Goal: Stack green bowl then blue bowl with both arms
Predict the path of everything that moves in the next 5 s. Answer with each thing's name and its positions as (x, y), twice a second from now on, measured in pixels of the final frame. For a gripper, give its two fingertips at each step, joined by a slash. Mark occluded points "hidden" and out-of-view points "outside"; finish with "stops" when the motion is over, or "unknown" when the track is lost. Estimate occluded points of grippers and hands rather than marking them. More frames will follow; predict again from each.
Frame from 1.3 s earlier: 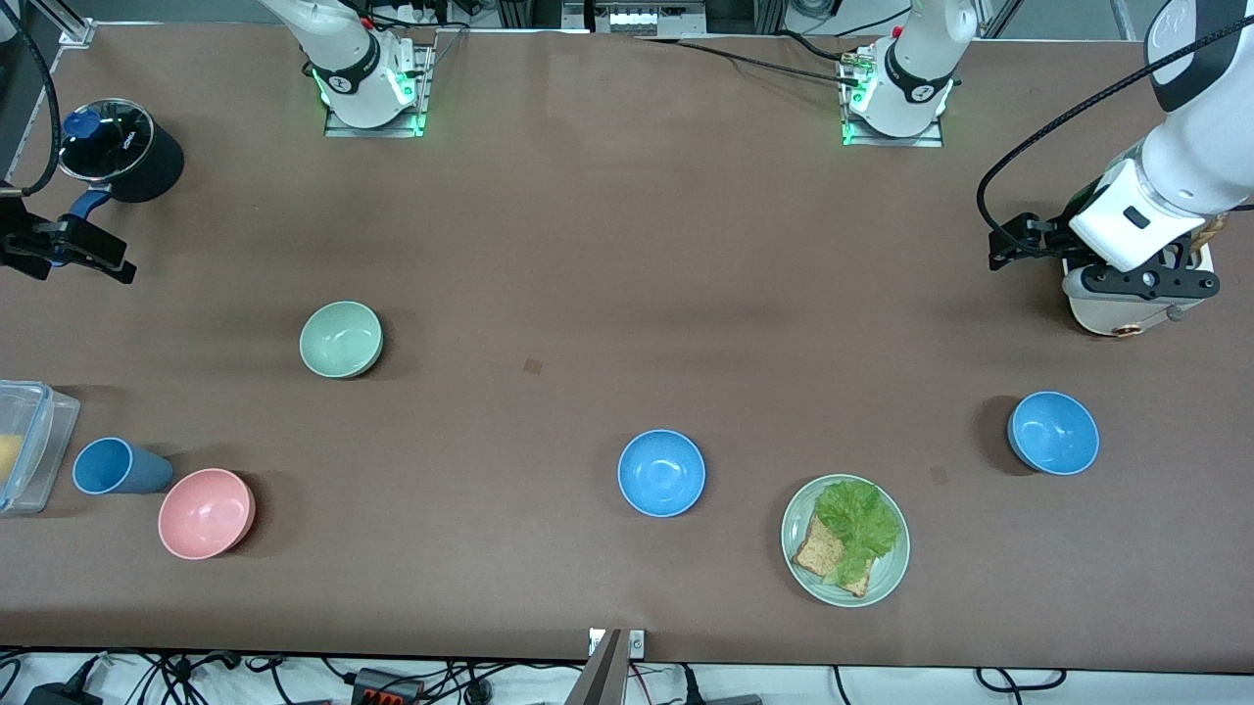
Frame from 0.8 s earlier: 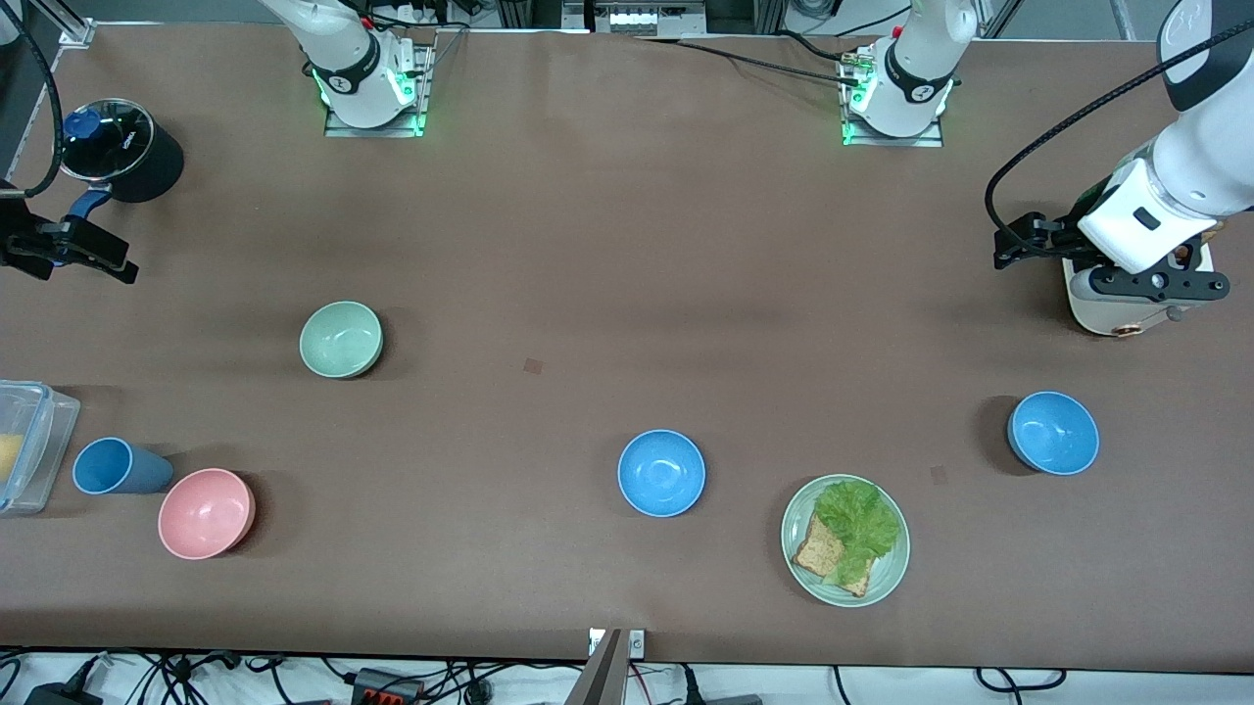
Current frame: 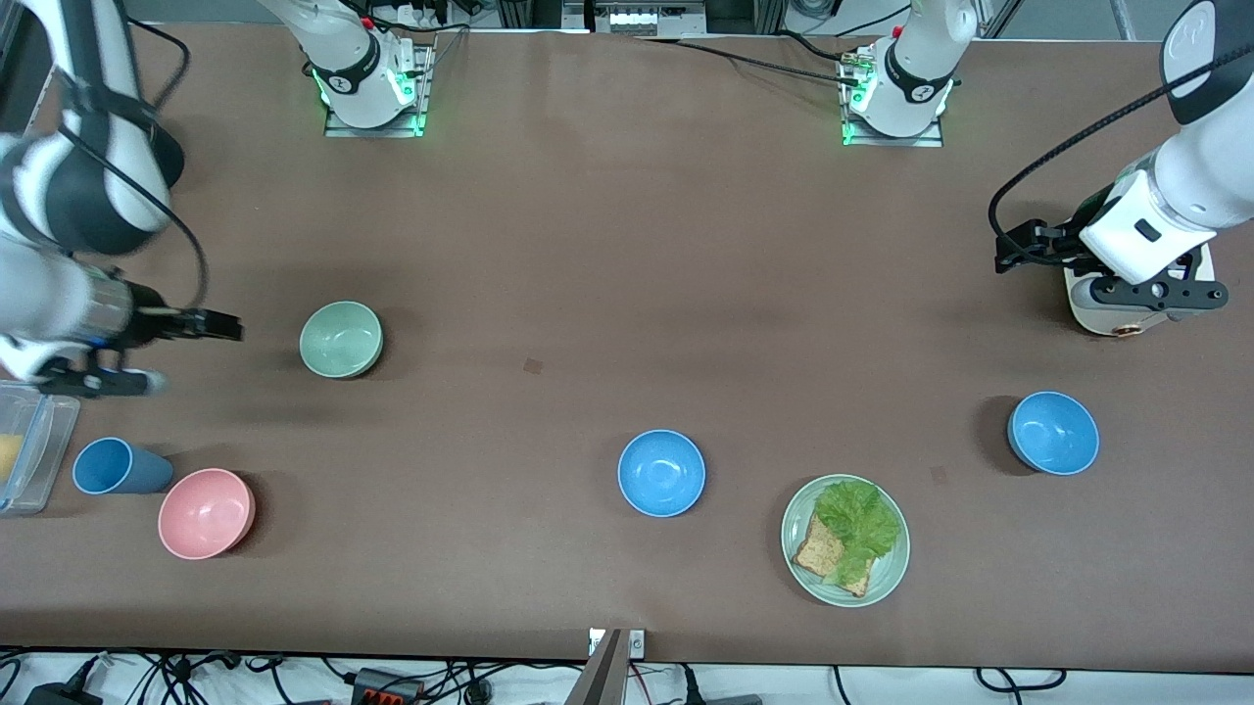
green bowl: (341, 339) (341, 339) (341, 339) (357, 338) (386, 337) (513, 301) (606, 281) (631, 284) stops
blue bowl: (1052, 433) (1052, 433) (1052, 433) (1052, 433) (1052, 433) (1052, 433) (1042, 431) (1014, 418) (941, 386) (811, 347) (693, 309)
robot's left gripper: (999, 267)/(1070, 271) (1008, 295)/(1075, 296) (1065, 382)/(1122, 387) (1076, 419)/(1132, 430) (1072, 428)/(1128, 440) (1067, 434)/(1108, 443) (1075, 442)/(1078, 442) (1042, 436)/(1044, 436) (992, 402)/(994, 402) (846, 347)/(848, 346) (713, 297)/(715, 296)
robot's right gripper: (174, 332)/(236, 333) (248, 343)/(302, 343) (273, 341)/(321, 342) (303, 341)/(321, 342) (347, 340)/(350, 339) (472, 315)/(475, 314) (574, 285)/(577, 284) (596, 286)/(600, 286) (559, 297)/(602, 299) (395, 348)/(459, 358) (262, 373)/(329, 384)

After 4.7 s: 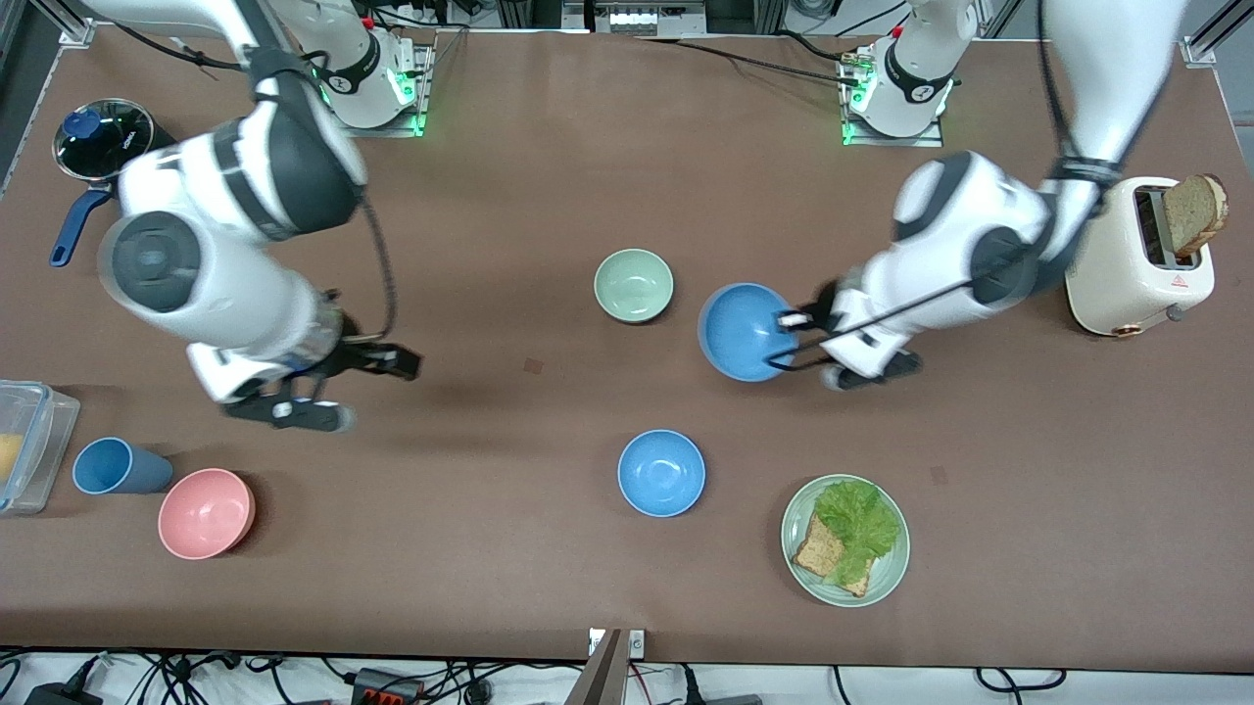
blue bowl: (747, 331) (664, 295) (647, 279) (639, 276) stops
robot's left gripper: (784, 326)/(787, 326) (691, 280)/(694, 279) (676, 267)/(678, 266) (672, 267)/(674, 266) (671, 273)/(673, 272) (660, 269)/(672, 265) (676, 290)/(698, 280) (733, 321)/(769, 311) (832, 346)/(889, 343) (935, 345)/(998, 352) (1009, 326)/(1084, 332)
robot's right gripper: (343, 363)/(408, 373) (187, 375)/(259, 384) (48, 333)/(126, 341) (36, 303)/(115, 309) (59, 287)/(135, 292) (65, 273)/(141, 278) stops

